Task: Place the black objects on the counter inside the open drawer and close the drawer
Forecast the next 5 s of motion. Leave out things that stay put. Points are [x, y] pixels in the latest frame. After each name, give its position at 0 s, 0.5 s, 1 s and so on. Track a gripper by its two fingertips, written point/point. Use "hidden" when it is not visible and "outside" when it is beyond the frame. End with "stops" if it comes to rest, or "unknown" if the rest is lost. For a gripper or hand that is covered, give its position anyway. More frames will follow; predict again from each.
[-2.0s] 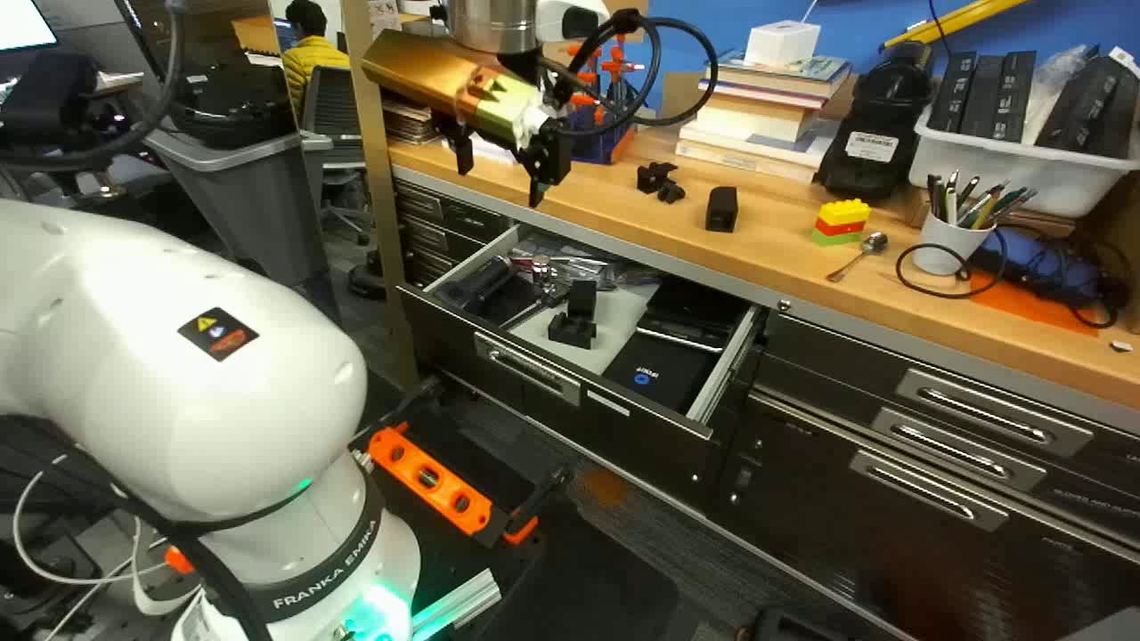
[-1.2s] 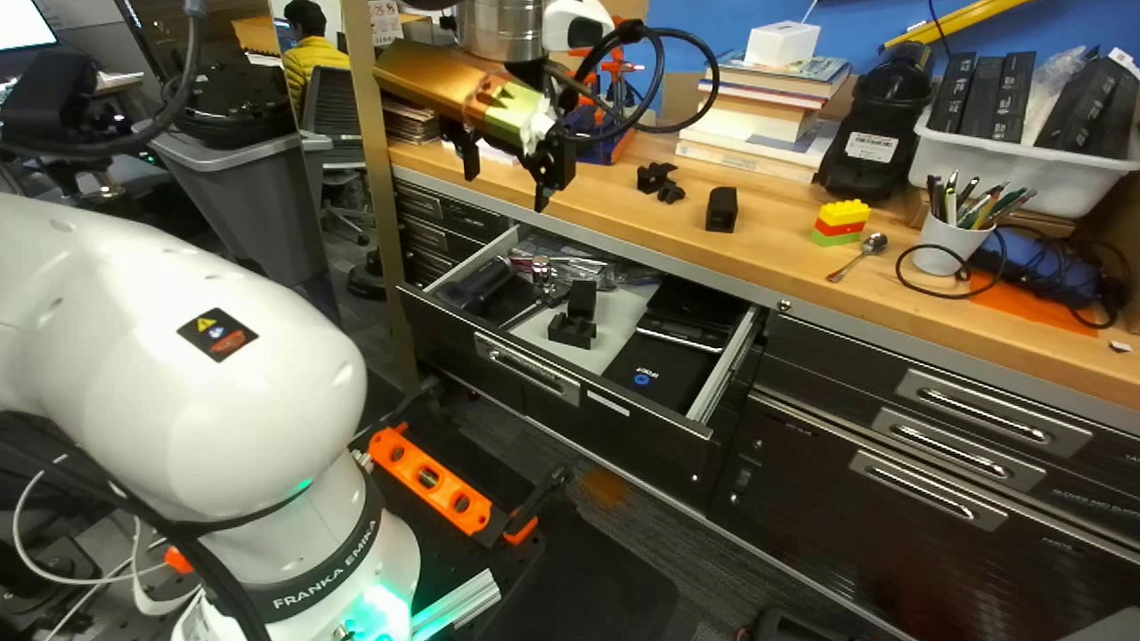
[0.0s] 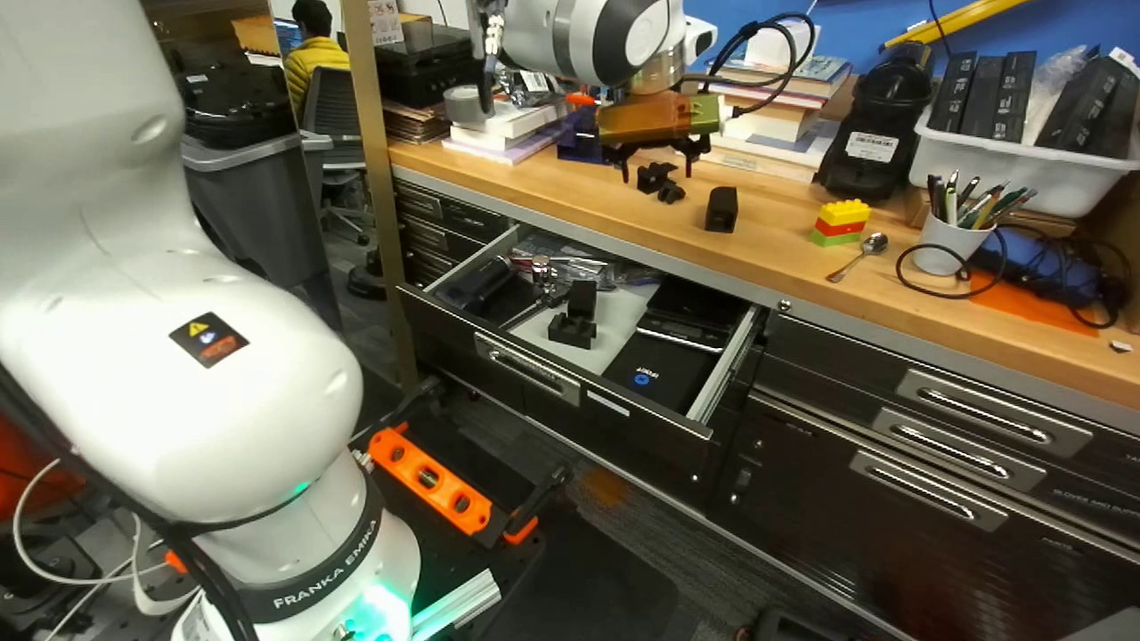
black rectangular block: [721, 208] [722, 208] [725, 208] [728, 207] [729, 207] [727, 208] [695, 225] [655, 246] [615, 267] [597, 273] [592, 280]
gripper: [685, 173]/[628, 180] [741, 173]/[686, 183] [770, 198]/[715, 205] [764, 200]/[711, 205] [754, 210]/[708, 213] [740, 224]/[712, 224] [728, 230]/[700, 228] [684, 252]/[655, 247] [627, 291]/[599, 282] [603, 295]/[576, 287] [604, 291]/[577, 287]

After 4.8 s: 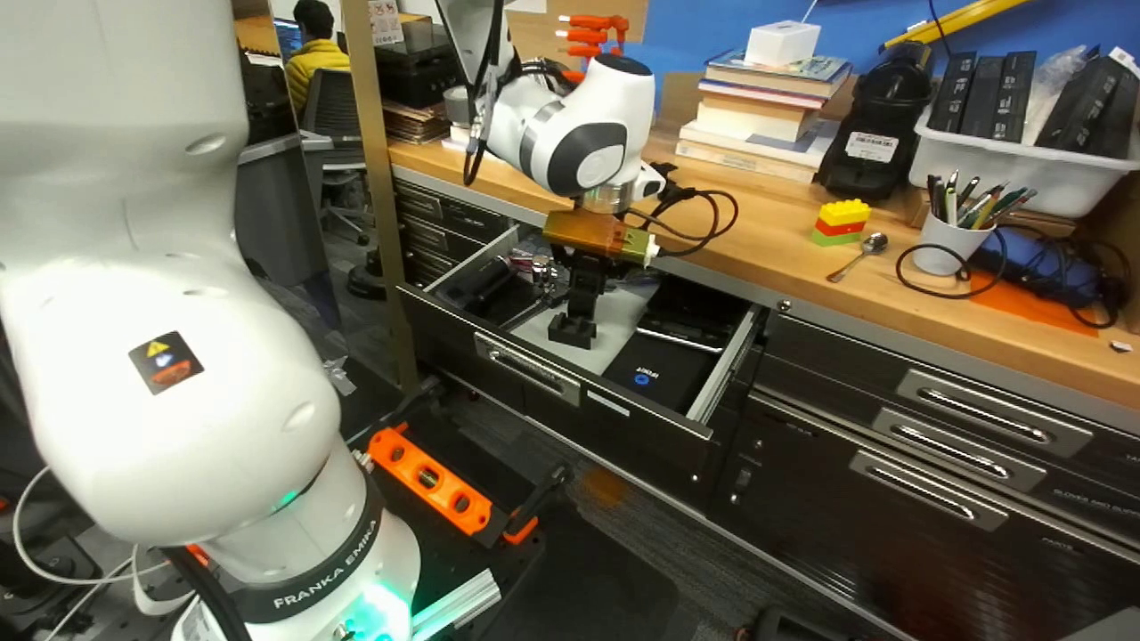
black rectangular block: [586, 276] [602, 287] [619, 294] [625, 302] stops
gripper: [600, 291]/[574, 285] [615, 299]/[589, 294] [635, 307]/[609, 303] [636, 312]/[610, 307] [642, 311]/[597, 301] [656, 280]/[608, 264] [661, 211]/[615, 196] [653, 191]/[611, 174] [663, 195]/[622, 181] [675, 207]/[634, 194] [688, 203]/[647, 191]

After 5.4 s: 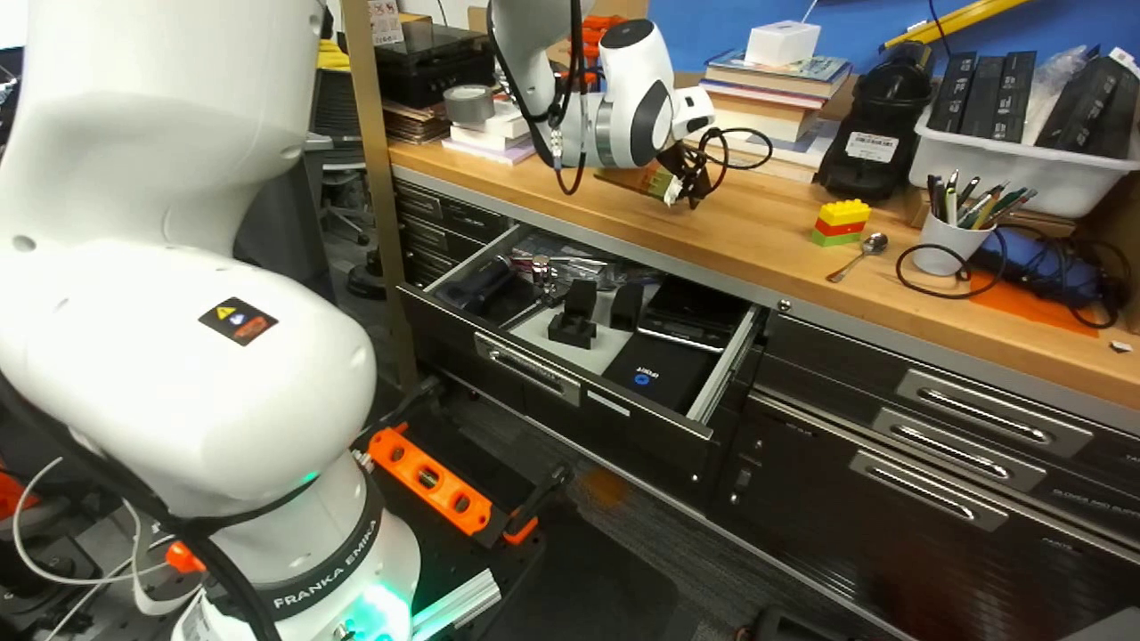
small black clip: [673, 192] [675, 193] [675, 201] [655, 247] [632, 289] [608, 330] [600, 348] [599, 355] stops
gripper: [694, 204]/[656, 193] [687, 199]/[666, 194] [689, 205]/[668, 203] [674, 238]/[650, 236] [650, 317]/[625, 309] [633, 352]/[611, 339] [608, 356]/[589, 341] [611, 369]/[593, 353] [626, 363]/[597, 340] [653, 293]/[611, 271] [655, 212]/[612, 198]

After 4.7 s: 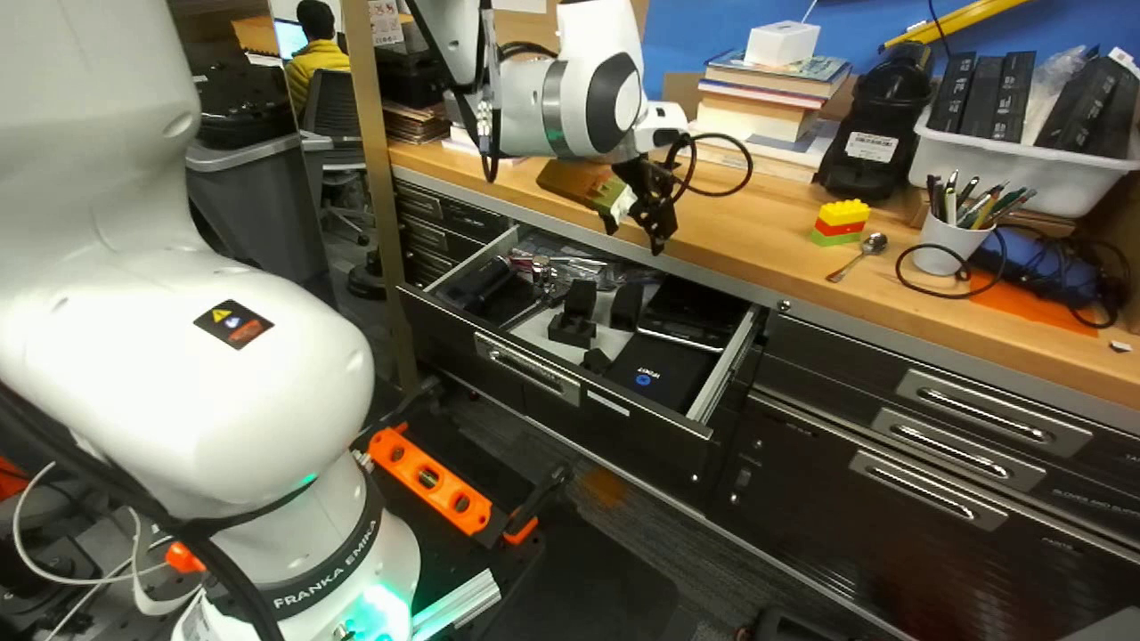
black angular bracket: [659, 174] [659, 174] [659, 174] [659, 174] [659, 174] [659, 174] [662, 175] [671, 178] [678, 183] [675, 205] [635, 226]
gripper: [657, 250]/[614, 233] [656, 193]/[613, 180] [666, 182]/[625, 168] [682, 174]/[643, 160] [694, 176]/[655, 162] [692, 186]/[655, 172] [693, 190]/[656, 176] [693, 190]/[670, 182] [692, 200]/[685, 198] [701, 225]/[693, 225] [655, 244]/[647, 243]

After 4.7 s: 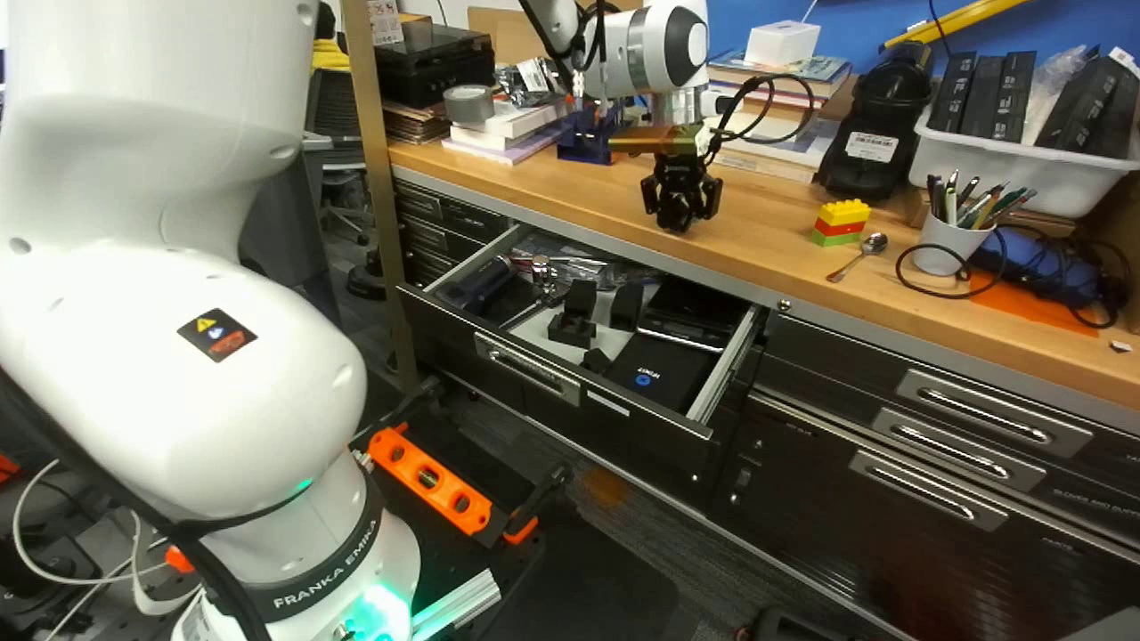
black angular bracket: [673, 215] [601, 236] [548, 249] [505, 259] [504, 284] [513, 303] [524, 312] [535, 320] stops
gripper: [687, 237]/[680, 236] [617, 256]/[609, 254] [551, 274]/[544, 271] [511, 274]/[504, 272] [504, 294]/[497, 291] [516, 314]/[509, 310] [528, 315]/[521, 312] [554, 323]/[526, 309] [571, 320]/[530, 300] [612, 315]/[574, 297] [609, 344]/[589, 323]

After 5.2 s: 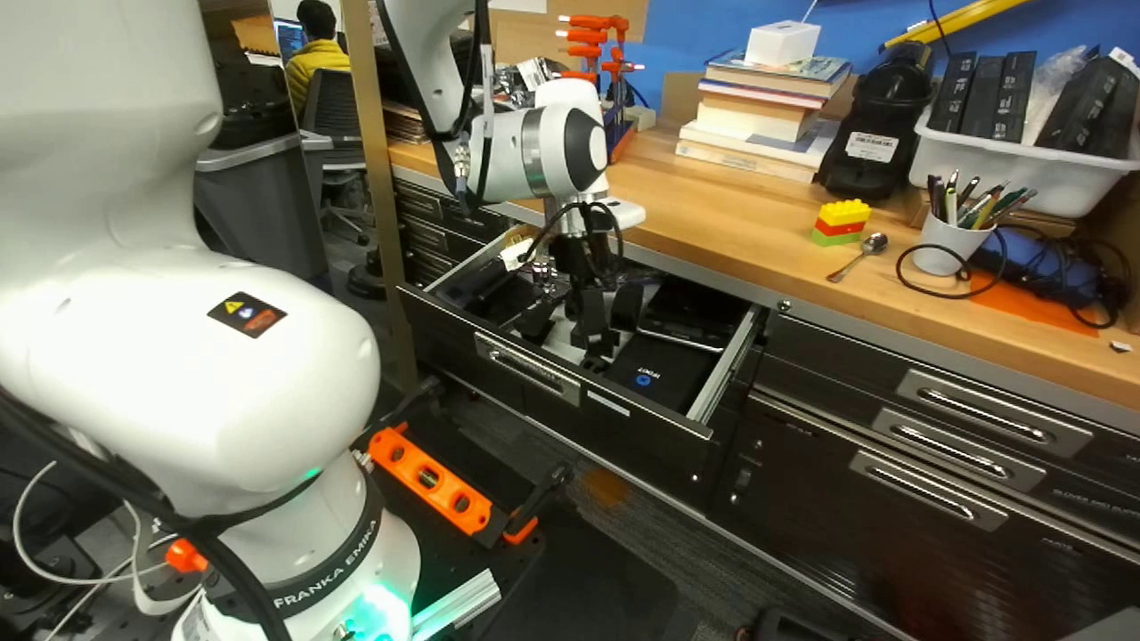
black rectangular block: [625, 306] [626, 306] [626, 305] [628, 303] [644, 285] hidden hidden hidden hidden hidden hidden
small black clip: [595, 361] [596, 360] [596, 359] [598, 356] [619, 332] [635, 312] stops
black angular bracket: [531, 324] [531, 323] [532, 322] [534, 319] [555, 296] hidden hidden hidden hidden hidden hidden
black L-shaped stand: [595, 324] [596, 323] [596, 323] [598, 321] [618, 299] [633, 284] stops
black drawer with silver handle: [574, 342] [575, 341] [576, 339] [578, 337] [596, 318] [609, 304] stops
gripper: [597, 355]/[587, 333] [571, 379]/[581, 355] [555, 391]/[575, 363] [567, 379]/[580, 340] [571, 342]/[576, 300] [575, 314]/[576, 272] [591, 299]/[581, 258] [633, 311]/[610, 272] [624, 364]/[597, 332] [599, 373]/[569, 347] [594, 356]/[573, 332]

